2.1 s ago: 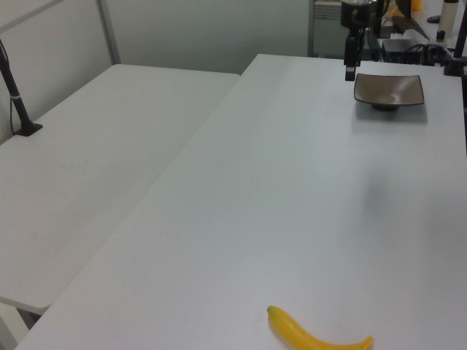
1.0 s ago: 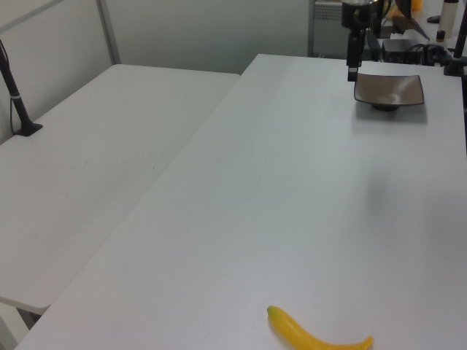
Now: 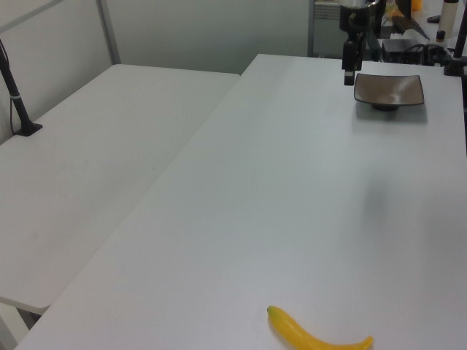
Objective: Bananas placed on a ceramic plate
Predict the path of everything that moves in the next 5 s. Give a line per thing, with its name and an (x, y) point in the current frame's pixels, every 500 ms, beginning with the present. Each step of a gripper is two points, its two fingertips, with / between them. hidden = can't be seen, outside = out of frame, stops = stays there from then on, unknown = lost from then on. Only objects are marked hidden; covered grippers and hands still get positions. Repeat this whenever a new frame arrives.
yellow banana: (316, 338) (316, 338) (316, 338) (316, 338) (316, 338) (316, 338) (316, 338) (316, 338) (314, 338) (308, 328) (324, 291)
gripper: (357, 71)/(349, 85) (347, 95)/(336, 109) (322, 147)/(309, 163) (309, 190)/(293, 206) (311, 235)/(294, 252) (314, 279)/(296, 299) (326, 323)/(310, 349) (330, 340)/outside outside (308, 340)/(303, 349) (329, 299)/(325, 309)

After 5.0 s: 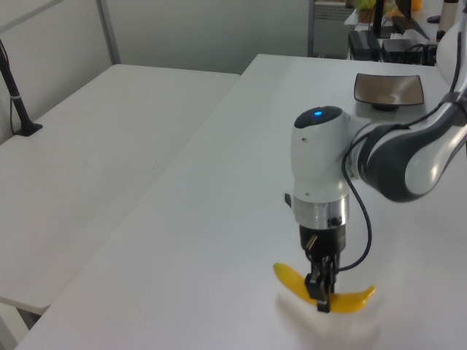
yellow banana: (323, 294) (336, 252) (326, 198) (323, 142) (335, 100) (353, 78) (365, 72) (378, 75) (382, 94) stops
gripper: (325, 304)/(320, 314) (345, 257)/(342, 267) (334, 201)/(332, 210) (329, 145)/(327, 153) (341, 101)/(339, 108) (357, 80)/(354, 86) (373, 72)/(371, 77) (386, 70)/(385, 78) (383, 66)/(380, 80) (366, 72)/(356, 85) (357, 64)/(347, 74)

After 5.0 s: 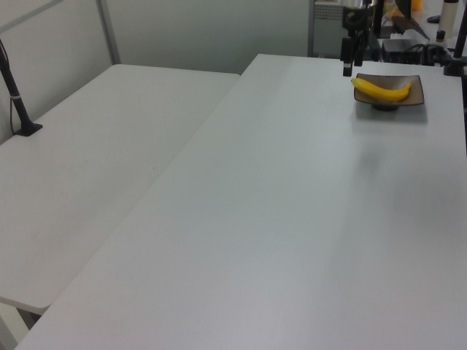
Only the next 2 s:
gripper: (358, 65)/(348, 75) (346, 71)/(338, 82) (346, 76)/(339, 92) (349, 76)/(341, 91) (350, 75)/(342, 90)

